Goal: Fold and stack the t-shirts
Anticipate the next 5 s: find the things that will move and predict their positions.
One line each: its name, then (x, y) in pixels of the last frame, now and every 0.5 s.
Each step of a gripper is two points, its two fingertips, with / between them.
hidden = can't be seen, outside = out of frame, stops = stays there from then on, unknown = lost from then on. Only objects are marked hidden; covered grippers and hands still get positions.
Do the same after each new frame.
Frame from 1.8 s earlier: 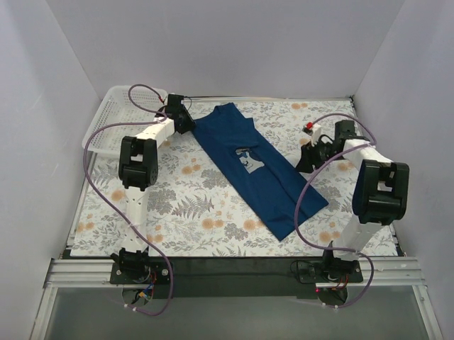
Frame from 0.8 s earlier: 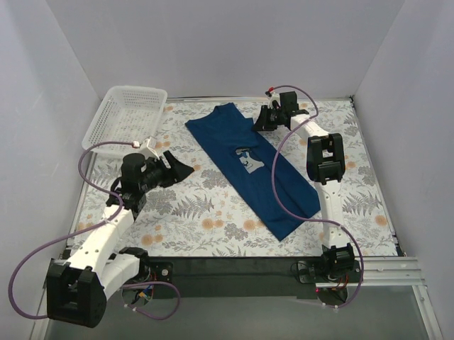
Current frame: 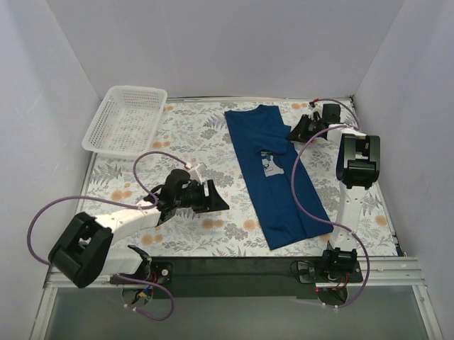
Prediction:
navy blue t-shirt: (276, 175) (276, 175) (276, 175) (267, 183) stops
robot's left gripper: (219, 208)/(229, 207) (257, 228)/(270, 228) (264, 230)/(266, 230) (232, 232)/(242, 231) (231, 204)/(241, 224) (228, 210)/(237, 231) (217, 203)/(230, 222) stops
robot's right gripper: (286, 138)/(288, 139) (308, 147)/(316, 146) (313, 158)/(322, 155) (309, 173)/(317, 165) (296, 212)/(294, 187) (291, 161)/(302, 152) (285, 131)/(296, 132) (288, 133)/(294, 134) (290, 133)/(294, 134) (288, 134)/(293, 136) (289, 134)/(289, 135)

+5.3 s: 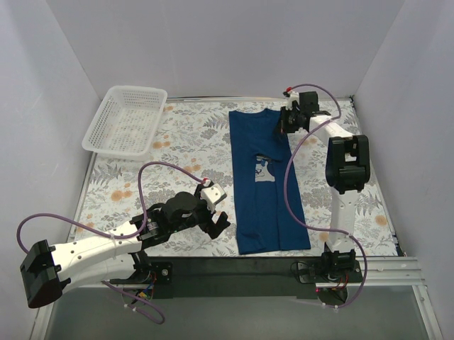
navy blue t-shirt: (267, 183) (267, 183) (267, 183) (267, 183) (267, 183) (265, 184) (265, 184) (265, 184) (264, 183) (264, 181) (264, 171)
robot's left gripper: (216, 205)/(230, 223) (216, 205)/(230, 223) (223, 213)/(233, 238) (243, 241)/(241, 266) (246, 244)/(245, 256) (244, 251)/(244, 254) (243, 250)/(244, 252) (243, 248)/(243, 251) (241, 246)/(242, 249) (243, 244)/(243, 247) (247, 208)/(247, 210)
robot's right gripper: (274, 131)/(274, 131) (253, 141)/(258, 139) (284, 187)/(286, 172) (300, 241)/(295, 226) (303, 245)/(298, 231) (305, 247)/(297, 233) (306, 255)/(298, 244) (301, 255)/(296, 247) (294, 246)/(294, 245) (290, 237)/(290, 236) (291, 207)/(291, 206)

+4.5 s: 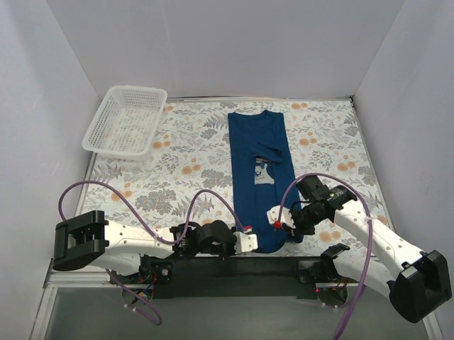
navy blue t-shirt: (264, 181) (264, 171) (262, 163) (262, 160) (262, 157) (262, 156) (262, 156) (262, 156) (262, 156) (260, 160) (258, 164)
robot's left gripper: (243, 244)/(243, 247) (247, 205)/(247, 207) (241, 176)/(242, 178) (241, 165)/(242, 166) (238, 160)/(239, 162) (240, 146)/(244, 153) (224, 137)/(237, 147) (218, 199)/(231, 200) (236, 193)/(242, 192) (233, 207)/(237, 207) (230, 192)/(240, 217)
robot's right gripper: (290, 235)/(290, 234) (291, 204)/(291, 203) (286, 175)/(286, 175) (284, 160)/(284, 160) (282, 156)/(282, 155) (281, 153)/(284, 146) (288, 148)/(295, 141) (292, 181)/(303, 178) (292, 189)/(295, 189) (295, 195)/(301, 193) (300, 215)/(297, 192)

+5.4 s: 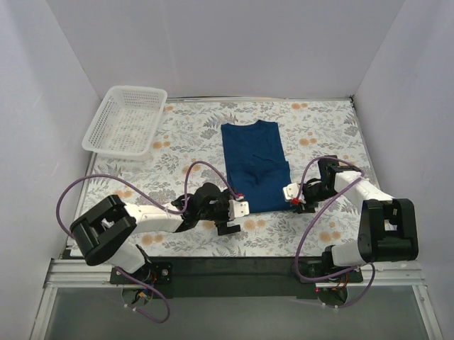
navy blue t-shirt: (256, 168) (256, 168) (256, 169) (255, 171) (254, 173) (250, 167) (247, 163) (245, 161) (245, 160) (245, 159) (246, 156)
robot's left gripper: (236, 202)/(239, 227) (240, 204)/(241, 216) (241, 208)/(242, 210) (242, 219)/(242, 222) (233, 182)/(234, 184) (223, 158)/(224, 160) (216, 156)/(217, 158) (214, 151)/(216, 153) (215, 146)/(217, 148) (218, 142)/(219, 144) (223, 138)/(225, 140)
robot's right gripper: (293, 211)/(289, 199) (293, 211)/(289, 198) (288, 206)/(288, 205) (293, 212)/(293, 211) (279, 159)/(279, 159) (263, 140)/(264, 140) (255, 134)/(255, 134) (254, 133)/(255, 133) (256, 133)/(257, 133) (262, 136)/(262, 136) (265, 135)/(265, 135)

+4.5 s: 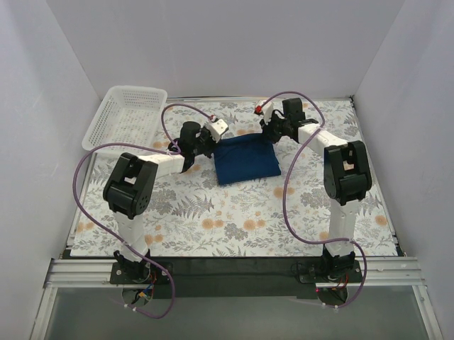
navy blue t-shirt: (245, 159) (246, 156) (247, 154) (248, 154) (249, 154) (253, 154) (253, 154) (253, 154) (253, 154) (253, 154) (278, 150)
robot's left gripper: (218, 142)/(220, 144) (223, 137)/(225, 139) (209, 115)/(227, 127) (209, 144)/(227, 150) (216, 166)/(232, 170) (215, 167)/(231, 171) (228, 131)/(241, 134) (235, 135)/(244, 135) (219, 136)/(237, 137) (183, 127)/(207, 133) (166, 168)/(189, 173)
robot's right gripper: (262, 136)/(262, 136) (265, 135)/(265, 135) (278, 134)/(288, 130) (268, 137)/(278, 133) (269, 136)/(274, 135) (281, 143)/(282, 144) (284, 141)/(289, 138) (267, 171)/(267, 171) (280, 169)/(284, 167) (280, 163)/(291, 162) (267, 163)/(269, 162)

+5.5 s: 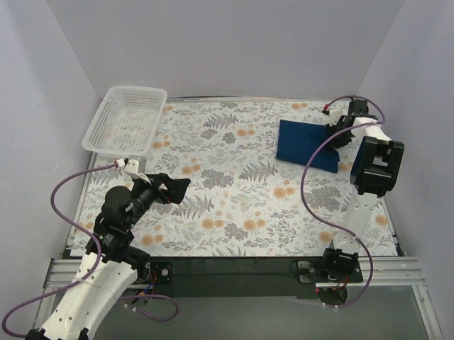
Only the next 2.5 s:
navy blue t-shirt: (308, 145) (325, 142) stops
robot's left gripper: (167, 174)/(190, 178) (169, 177)/(191, 180) (170, 177)/(191, 180) (170, 179)/(192, 182) (166, 176)/(189, 174) (152, 179)/(177, 175)
robot's right gripper: (328, 149)/(328, 149) (351, 138)/(364, 130) (309, 144)/(310, 144) (303, 152)/(304, 152) (331, 151)/(358, 141) (348, 162)/(380, 163)

